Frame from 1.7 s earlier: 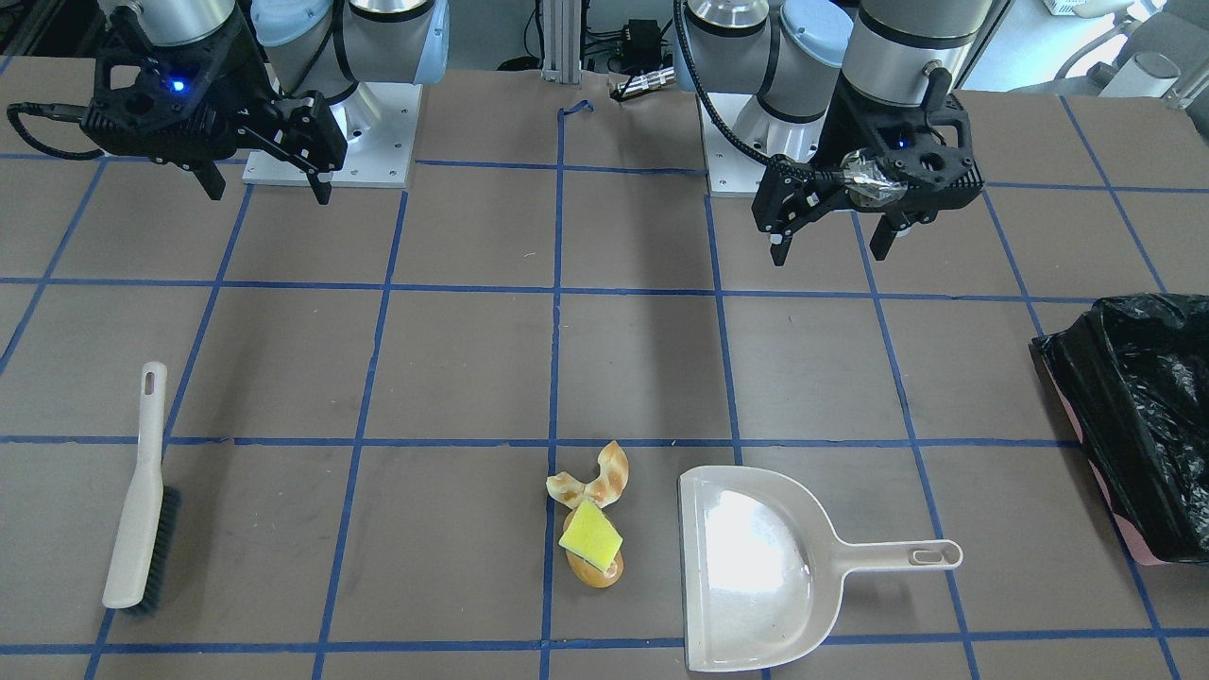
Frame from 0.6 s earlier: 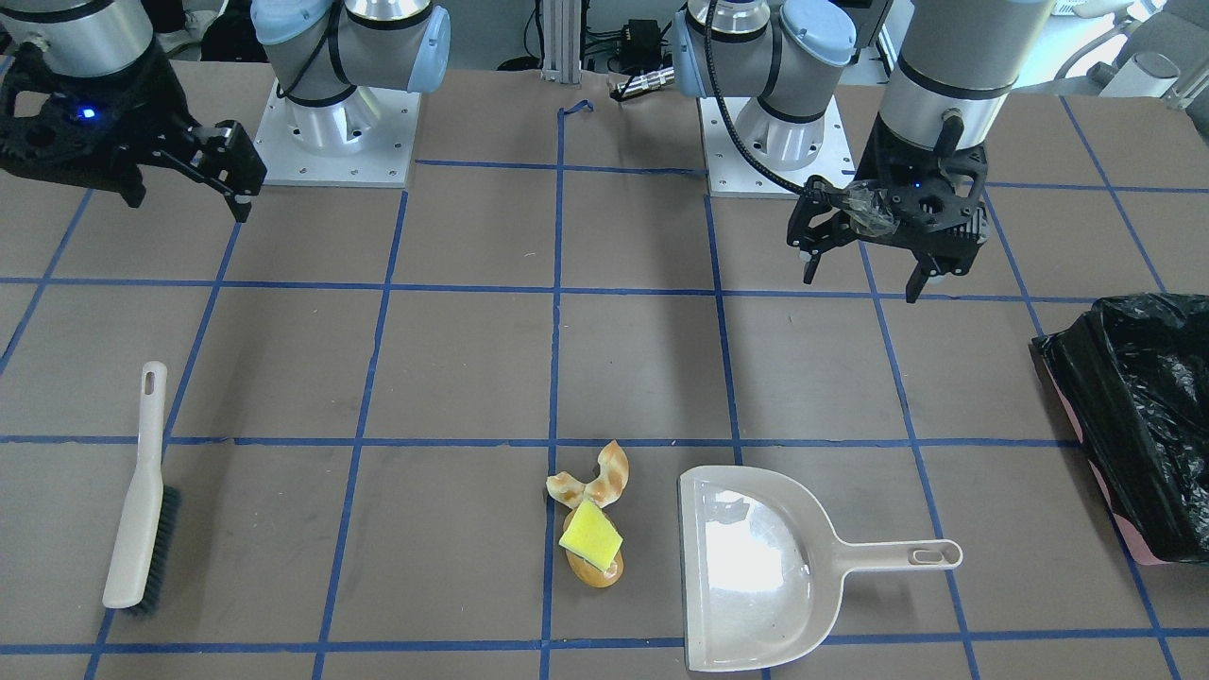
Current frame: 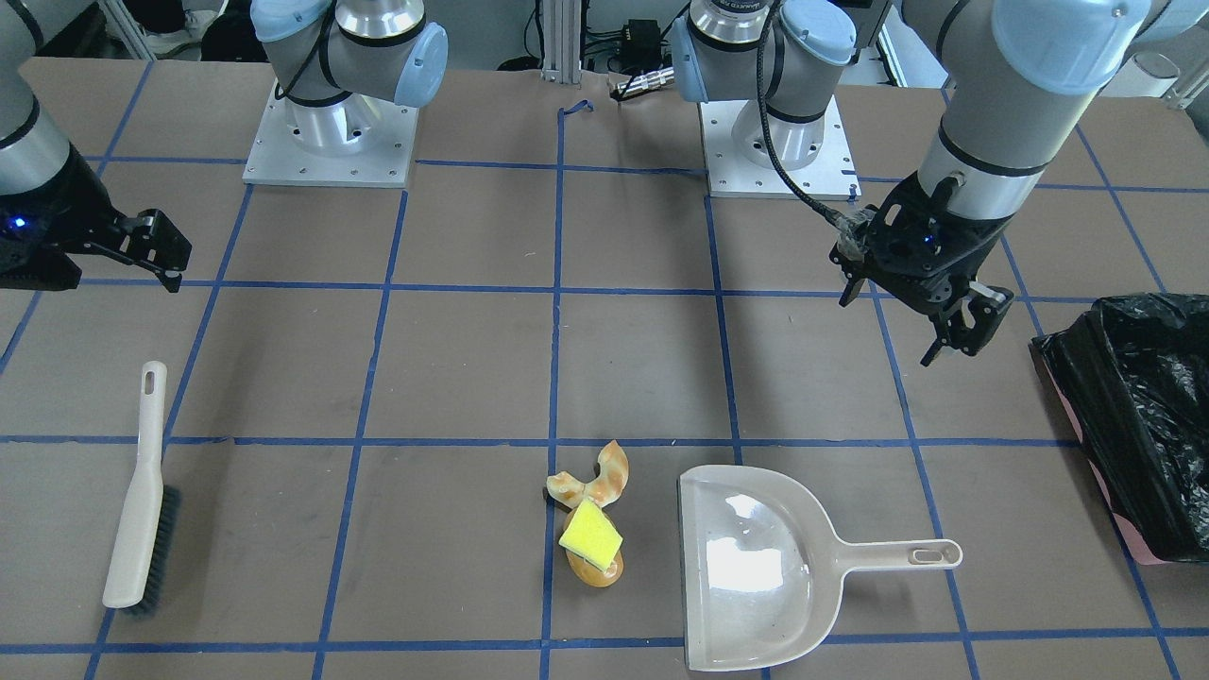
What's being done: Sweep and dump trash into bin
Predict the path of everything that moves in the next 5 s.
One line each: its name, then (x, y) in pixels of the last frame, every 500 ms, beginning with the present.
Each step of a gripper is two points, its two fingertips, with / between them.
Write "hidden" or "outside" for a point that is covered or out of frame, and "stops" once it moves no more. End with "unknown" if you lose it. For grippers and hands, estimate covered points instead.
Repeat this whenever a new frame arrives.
white hand brush: (140, 499) (140, 499) (140, 499) (140, 499) (140, 499) (140, 499) (141, 499) (176, 508) (230, 522) (328, 506) (424, 486)
robot's left gripper: (920, 360)/(846, 307) (902, 420)/(852, 352) (896, 485)/(859, 409) (881, 566)/(858, 483) (906, 605)/(887, 521) (910, 593)/(887, 513) (899, 581)/(876, 503) (901, 588)/(878, 510) (908, 588)/(885, 515) (906, 583)/(885, 517) (895, 566)/(886, 538)
robot's right gripper: (174, 286)/(80, 282) (163, 354)/(73, 360) (173, 391)/(88, 401) (174, 400)/(94, 408) (176, 397)/(99, 403) (185, 402)/(118, 408) (176, 407)/(144, 410) (167, 410)/(146, 413) (238, 428)/(216, 430) (377, 419)/(357, 417) (475, 391)/(456, 386)

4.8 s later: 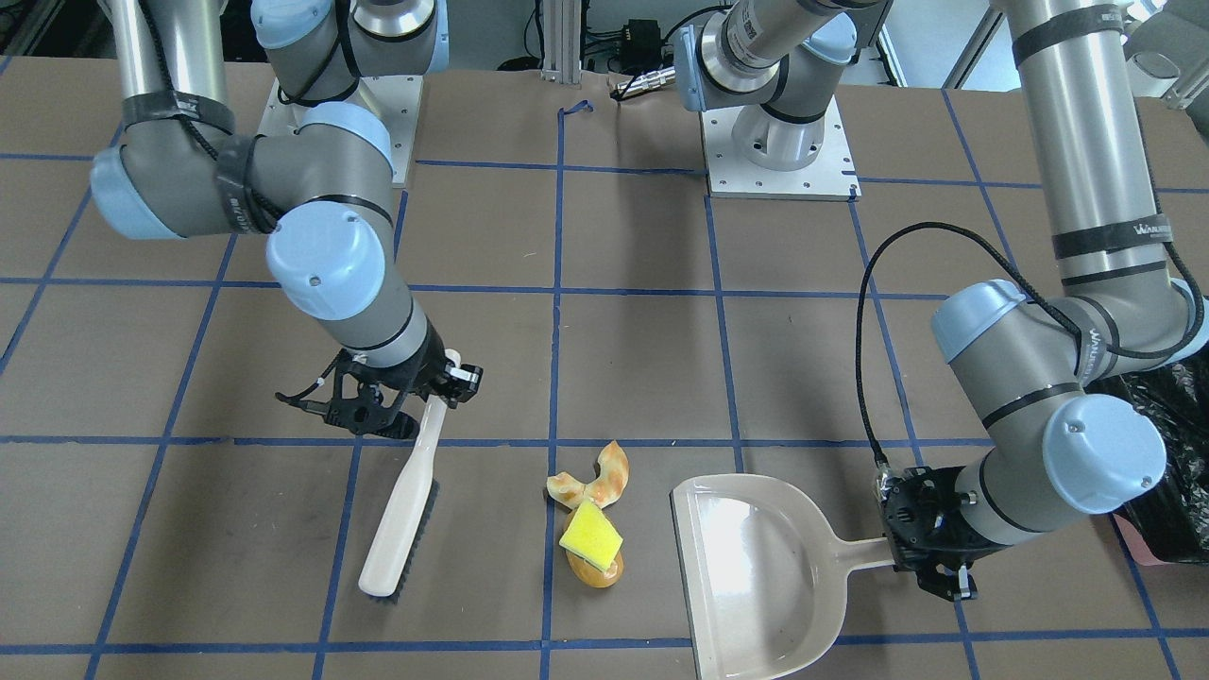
white hand brush: (410, 485) (458, 486) (505, 487) (553, 487) (611, 510) (653, 504) (692, 492) (677, 468) (631, 437) (637, 450) (645, 463)
croissant: (591, 478) (596, 479) (601, 479) (606, 480) (639, 485) (659, 497) (676, 511) stops
yellow-green sponge: (591, 535) (593, 535) (594, 536) (595, 536) (657, 556) (710, 584) (761, 613) (781, 625) stops
golden bread roll: (595, 557) (595, 558) (595, 560) (595, 561) (645, 574) (692, 578) (738, 579) (756, 581) stops
robot's right gripper: (452, 400)/(432, 396) (522, 369)/(503, 364) (551, 363)/(533, 358) (589, 390)/(570, 386) (640, 410)/(620, 407) (705, 415)/(685, 413) (726, 403)/(706, 402) (701, 351)/(680, 349) (660, 344)/(641, 340) (658, 356)/(640, 351) (682, 375)/(663, 369)

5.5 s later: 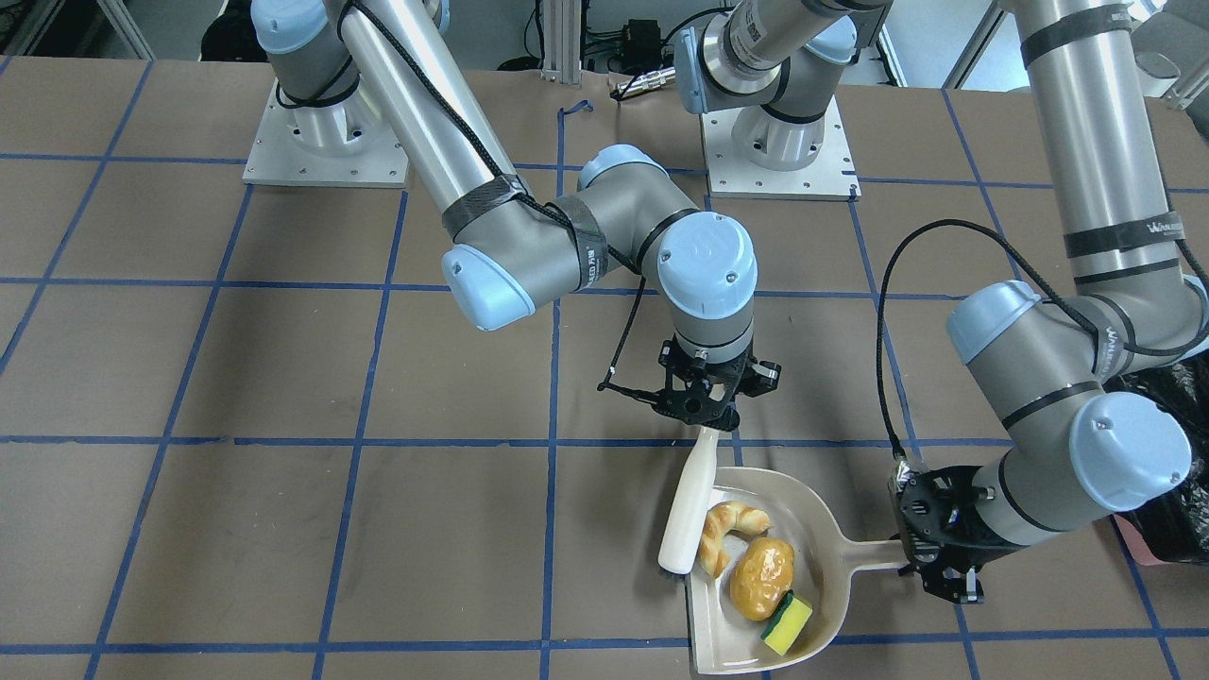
white hand brush: (693, 485) (589, 468) (485, 451) (375, 445) (247, 476) (121, 506) (126, 511) (130, 515) (132, 514) (132, 506) (132, 499)
white dustpan: (786, 567) (847, 561) (907, 554) (976, 534) (1070, 467) (1164, 400) (1181, 384) (1197, 367) (1205, 354) (1204, 345) (1203, 337)
croissant: (729, 533) (790, 527) (850, 522) (921, 503) (1023, 438) (1124, 374) hidden hidden hidden hidden (1139, 402)
yellow-green sponge: (788, 621) (852, 616) (916, 611) (988, 592) (1088, 528) (1186, 465) hidden hidden hidden hidden (1200, 431)
golden bread roll: (761, 576) (824, 571) (887, 565) (959, 546) (1063, 481) (1166, 417) hidden hidden hidden hidden (1177, 463)
robot's left gripper: (900, 571)/(893, 543) (915, 572)/(908, 544) (963, 573)/(954, 545) (1108, 546)/(1097, 518) outside outside outside outside outside outside outside
robot's right gripper: (732, 392)/(713, 387) (745, 380)/(724, 375) (636, 352)/(615, 345) (415, 335)/(393, 330) (254, 348)/(231, 346) (169, 406)/(146, 406) (171, 432)/(150, 431) (167, 430)/(145, 429) (176, 418)/(154, 418) (165, 414)/(143, 414) (180, 414)/(113, 413)

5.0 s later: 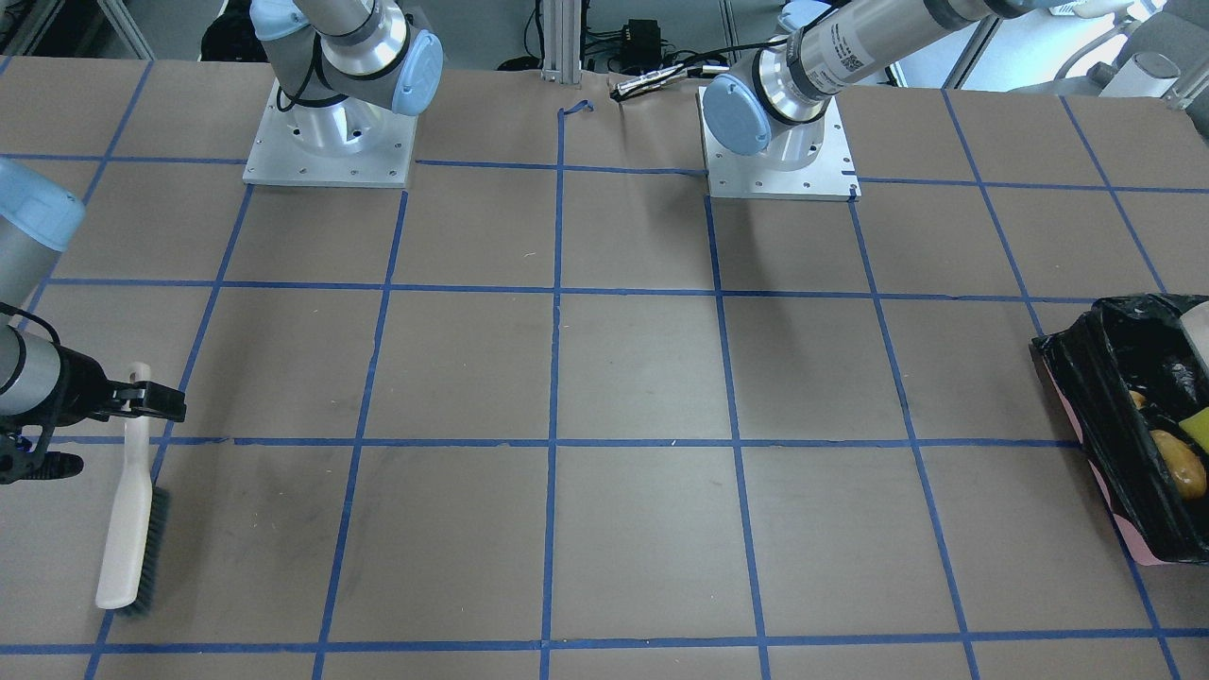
white dustpan: (1203, 336) (1199, 359) (1125, 414) (1006, 489) (913, 539) (859, 552) (804, 564) stops
robot's left gripper: outside outside outside outside/(1198, 461) (1023, 563)/(1014, 532) (956, 593)/(949, 563) (922, 580)/(916, 550) (912, 577)/(907, 548) (918, 589)/(905, 533) (886, 540)/(858, 463) (872, 433)/(821, 360)
robot's right gripper: (180, 414)/(114, 413) (171, 413)/(97, 412) (147, 401)/(66, 400) (113, 338)/(17, 334) (141, 321)/(36, 313) (201, 318)/(94, 314) (254, 304)/(154, 297) (274, 283)/(173, 276) stops

